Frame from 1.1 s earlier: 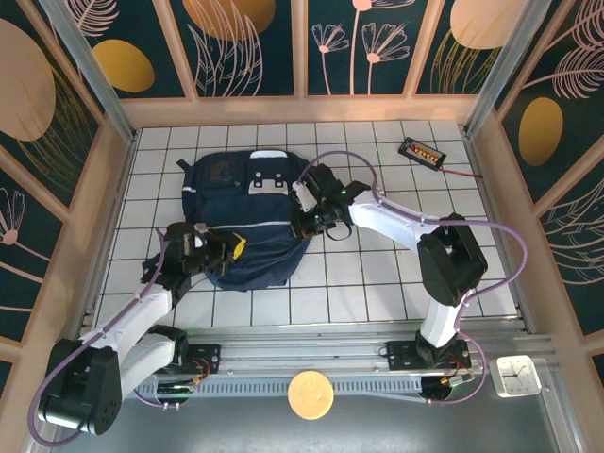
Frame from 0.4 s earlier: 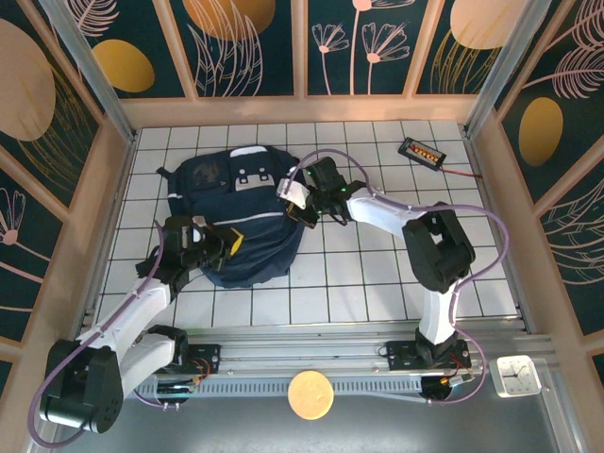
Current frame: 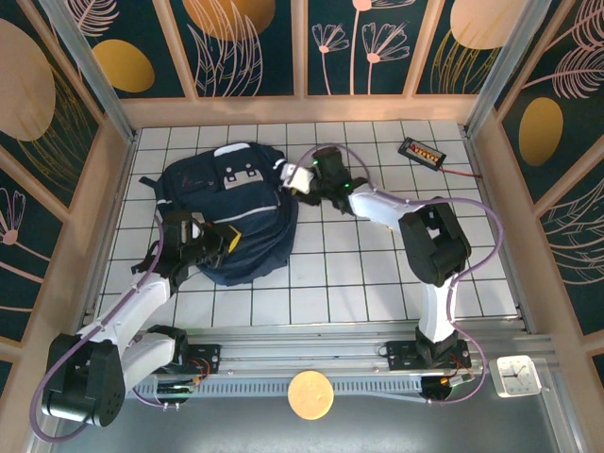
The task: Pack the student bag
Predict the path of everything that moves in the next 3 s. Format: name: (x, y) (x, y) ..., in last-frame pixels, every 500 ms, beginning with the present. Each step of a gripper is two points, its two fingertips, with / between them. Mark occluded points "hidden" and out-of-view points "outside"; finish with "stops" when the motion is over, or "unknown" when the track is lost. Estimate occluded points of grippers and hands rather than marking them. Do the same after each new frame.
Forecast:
robot's left gripper: (238, 236)/(238, 235) (227, 235)/(240, 210) (173, 202)/(203, 187) (146, 237)/(177, 221) (148, 211)/(181, 199) (160, 208)/(193, 202) unknown
robot's right gripper: (295, 190)/(299, 180) (344, 156)/(374, 139) (408, 184)/(438, 190) (406, 210)/(437, 214) (405, 201)/(436, 204) (405, 201)/(436, 204) unknown

